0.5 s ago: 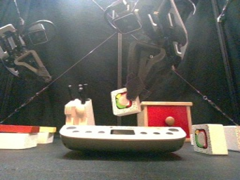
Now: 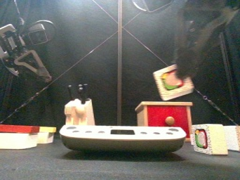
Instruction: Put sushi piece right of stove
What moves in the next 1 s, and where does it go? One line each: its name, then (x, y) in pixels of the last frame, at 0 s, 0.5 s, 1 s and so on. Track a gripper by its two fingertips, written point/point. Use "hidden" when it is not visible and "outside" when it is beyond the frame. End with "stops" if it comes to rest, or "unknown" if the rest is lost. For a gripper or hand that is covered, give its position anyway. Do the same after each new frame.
toy sushi roll piece: (173, 83) (229, 103) hidden
right gripper: (181, 79)/(190, 80) (239, 100)/(239, 101) outside

